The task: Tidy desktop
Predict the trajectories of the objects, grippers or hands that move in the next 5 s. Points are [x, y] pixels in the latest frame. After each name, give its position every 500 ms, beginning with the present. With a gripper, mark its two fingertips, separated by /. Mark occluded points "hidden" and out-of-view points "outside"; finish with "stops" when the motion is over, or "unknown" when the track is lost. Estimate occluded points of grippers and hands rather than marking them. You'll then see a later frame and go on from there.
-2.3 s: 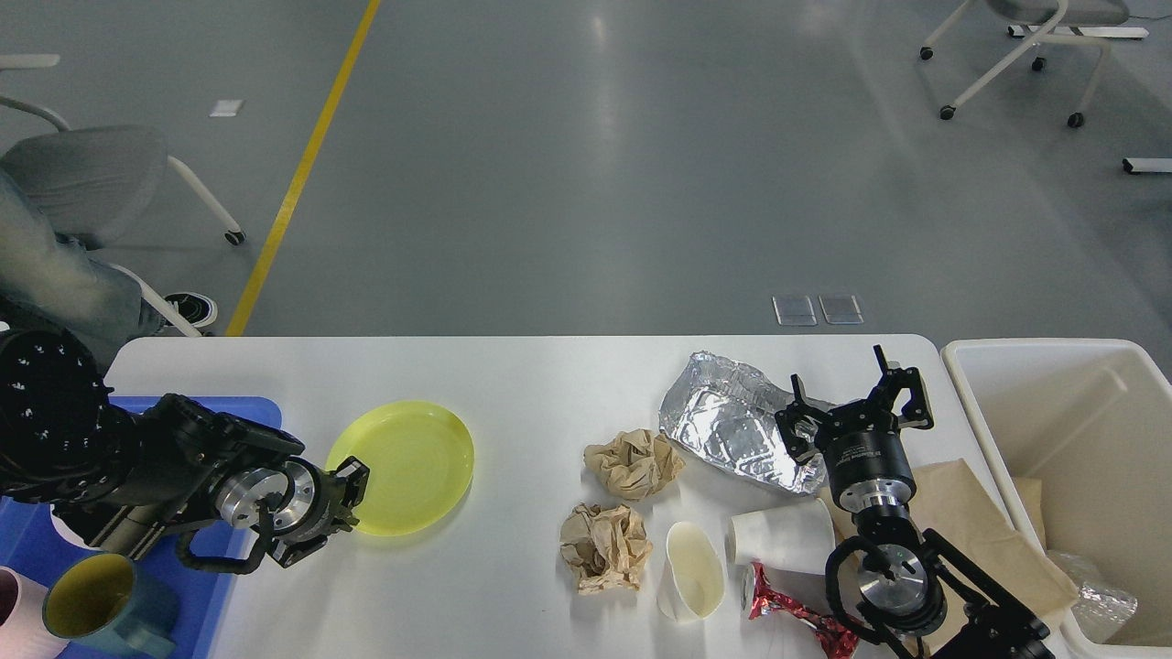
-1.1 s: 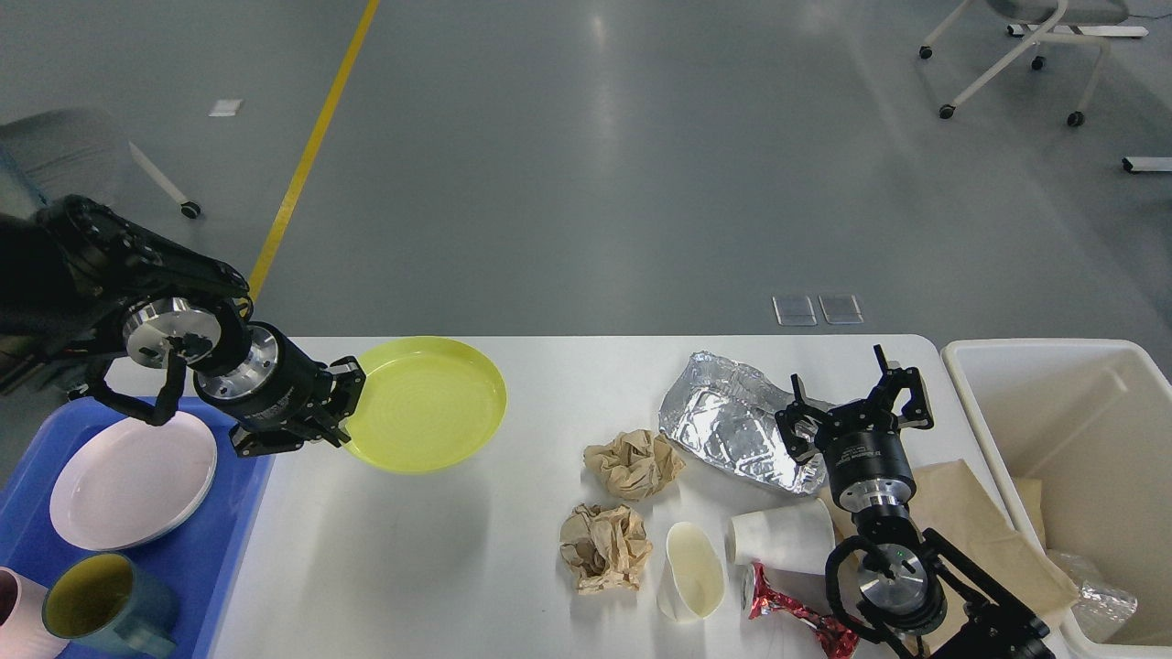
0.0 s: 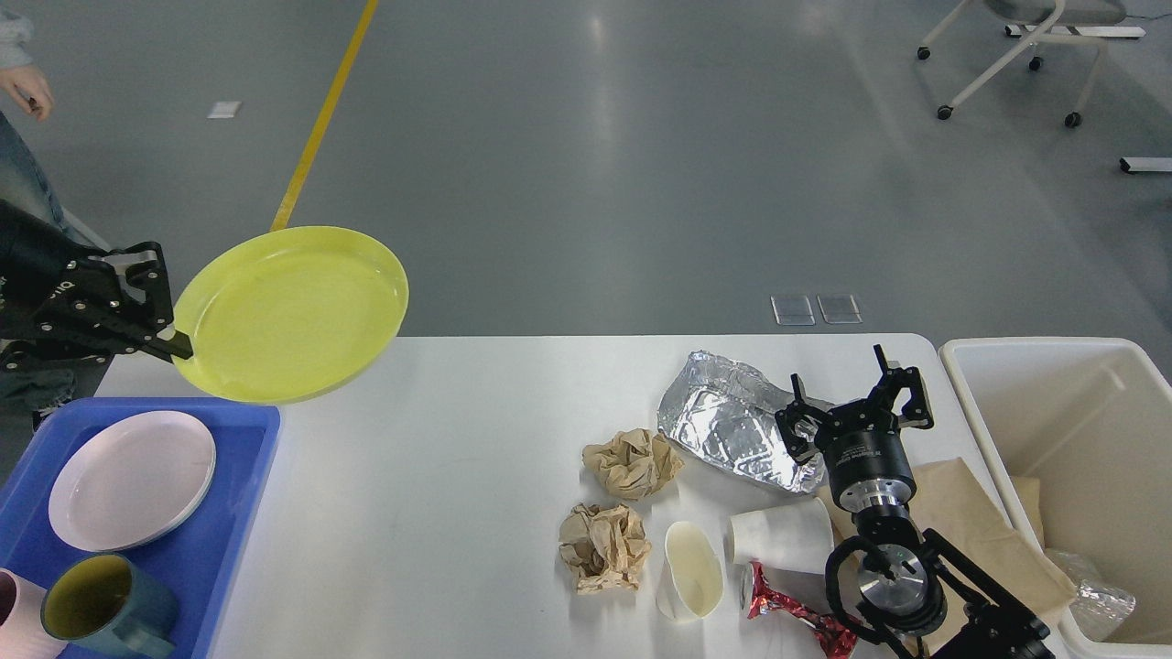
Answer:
yellow plate: [291, 315] [145, 372] [76, 450] [112, 459] [121, 476] [132, 476] stops
robot's left gripper: [176, 353]/[176, 353] outside outside [27, 508]/[27, 508] [51, 486]/[2, 527] [47, 443]/outside [116, 289]/[76, 357] [146, 163]/[197, 236] [219, 250]/[287, 295] [195, 293]/[270, 332] [191, 316]/[267, 349]

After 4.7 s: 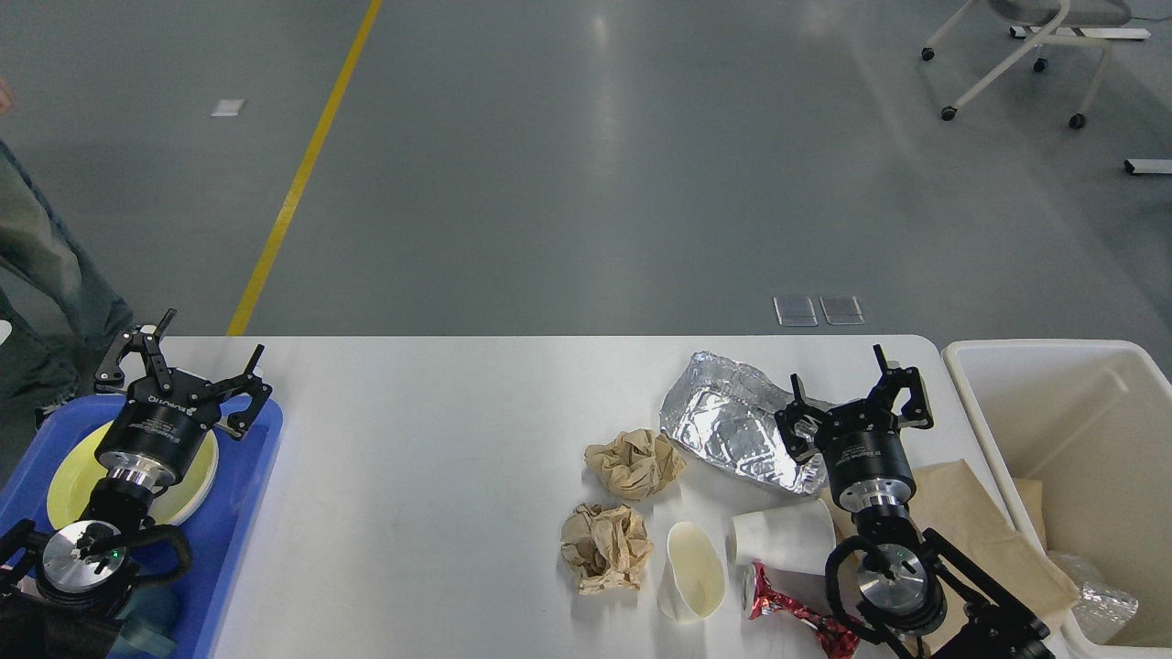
robot's left gripper: [185, 310]/[262, 344] [200, 312]/[275, 346] [192, 280]/[271, 314] [219, 298]/[293, 332] [228, 298]/[302, 330] [223, 292]/[300, 323] stops
robot's right gripper: [874, 346]/[800, 373] [874, 346]/[800, 373] [874, 346]/[800, 373] [874, 347]/[800, 373] [874, 346]/[800, 373] [874, 346]/[800, 373] [874, 346]/[800, 373] [874, 346]/[800, 373] [911, 322]/[834, 349] [964, 309]/[883, 334] [969, 314]/[888, 339]

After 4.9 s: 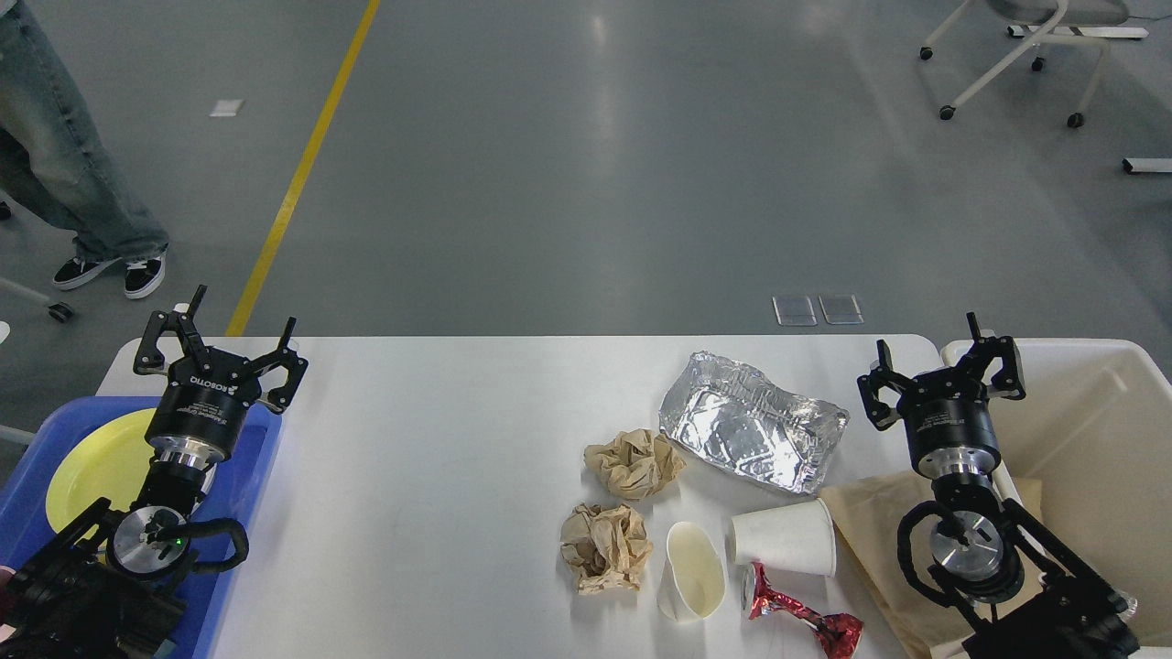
flat brown paper bag: [945, 558] [945, 558] [945, 558] [945, 558] [945, 558] [945, 558] [945, 558] [945, 558] [932, 559] [919, 560] [932, 562]
robot's right gripper: [967, 313]/[887, 338] [968, 316]/[887, 341] [941, 266]/[864, 303] [875, 184]/[852, 256] [774, 264]/[830, 310] [865, 349]/[975, 352] [935, 388]/[1055, 391] [1004, 484]/[1109, 486] [996, 536]/[1081, 527] [930, 566]/[1001, 562] [957, 560]/[957, 560]

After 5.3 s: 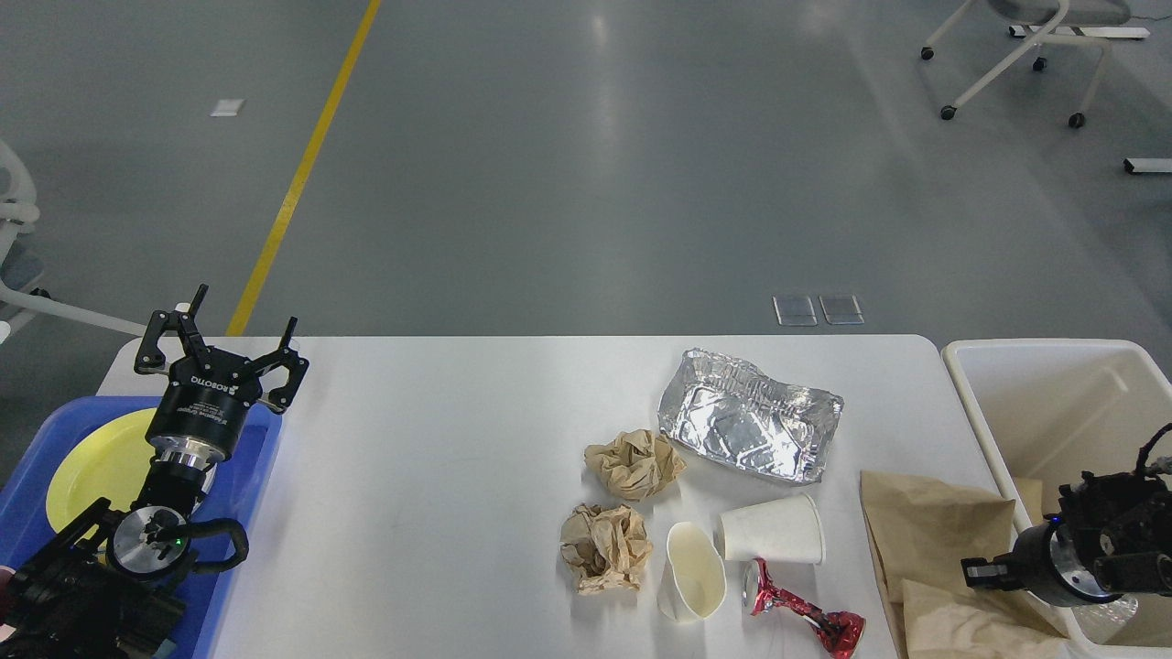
flat brown paper bag: [958, 567] [975, 556] [1025, 490] [1063, 434] [1103, 409] [1135, 440] [1133, 499] [1126, 530] [1114, 531] [1073, 544] [1066, 546]
robot's right gripper: [981, 575]/[981, 575] [998, 577]/[998, 577] [1059, 497]/[1059, 497] [1131, 421]/[1131, 421] outside outside outside outside [1158, 497]/outside [1141, 442]/outside [1023, 346]/[1121, 363]

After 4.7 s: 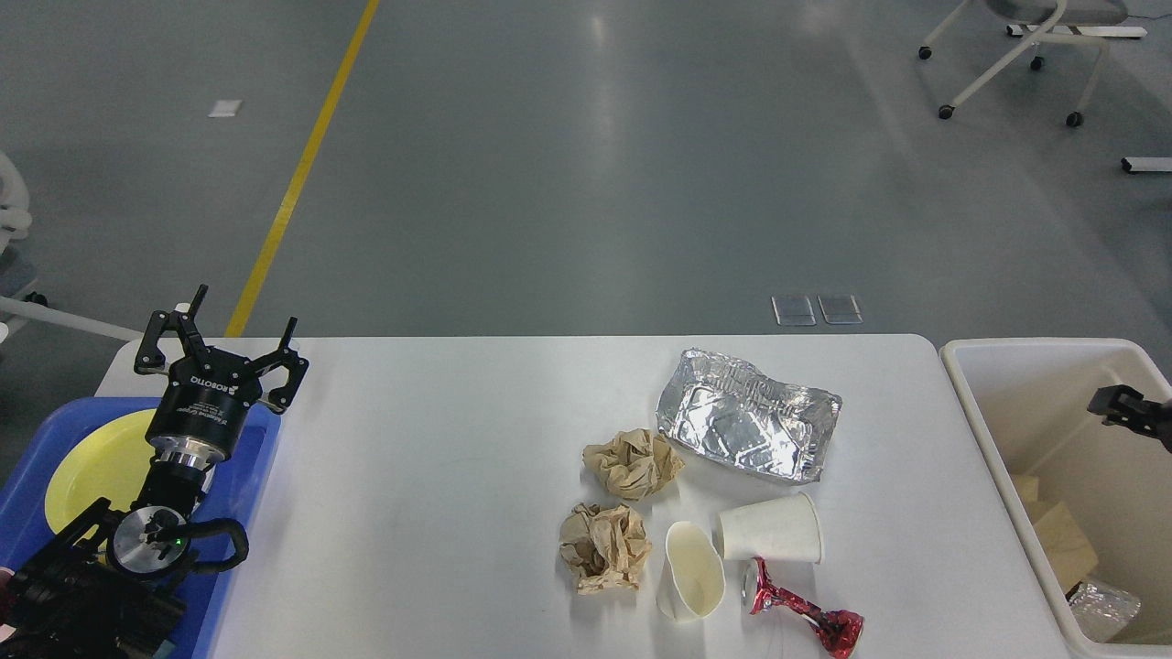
aluminium foil tray: [749, 417] [749, 417] [749, 417] [749, 417] [749, 417] [749, 417] [749, 417] [760, 420] [761, 409] [771, 376] [821, 358]
robot's right gripper: [1106, 406]/outside [952, 338]/[1054, 341] [850, 353]/[965, 357] [829, 378]/[940, 383] [830, 385]/[918, 400] [800, 410]/[870, 433] [813, 437]/[858, 455] [833, 464]/[833, 464] [832, 458]/[832, 458] [844, 415]/[844, 415] [927, 390]/[927, 390]

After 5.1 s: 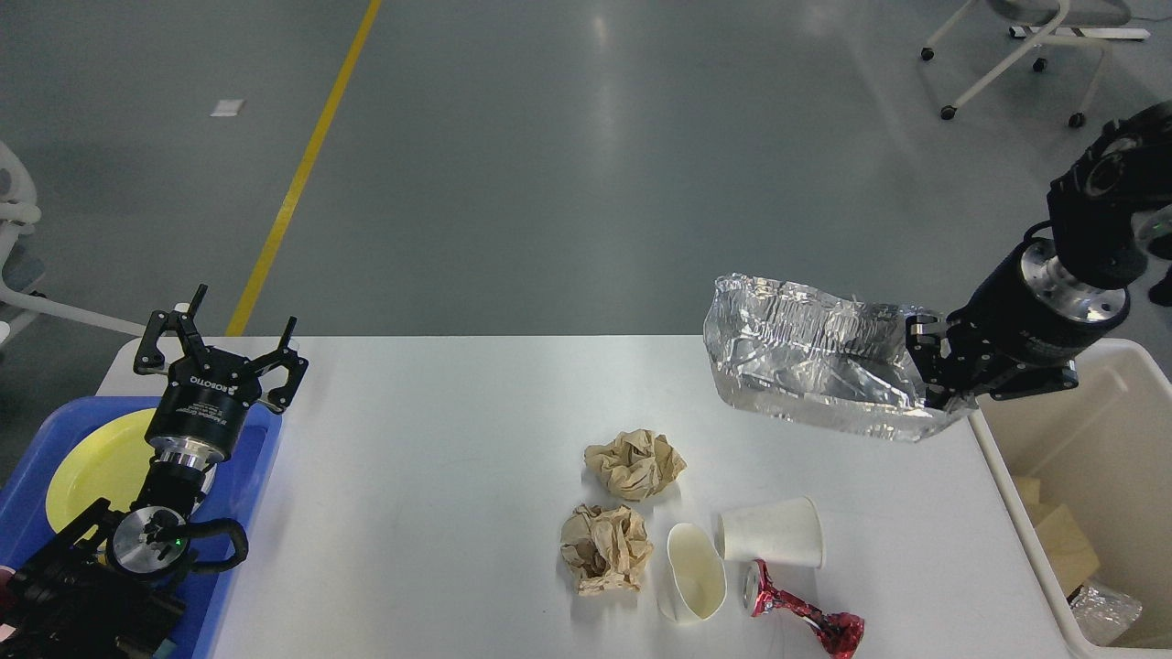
aluminium foil tray: [830, 357] [944, 341] [1053, 406] [1098, 448] [1088, 471] [1077, 533] [1078, 553] stops
robot's right gripper: [937, 398]/[937, 398] [1041, 390]/[1041, 390] outside outside outside [1154, 522]/outside [1137, 513]/outside [1057, 433]/[1151, 461] [927, 395]/[1036, 403] [845, 366]/[963, 374] [827, 398]/[943, 407]

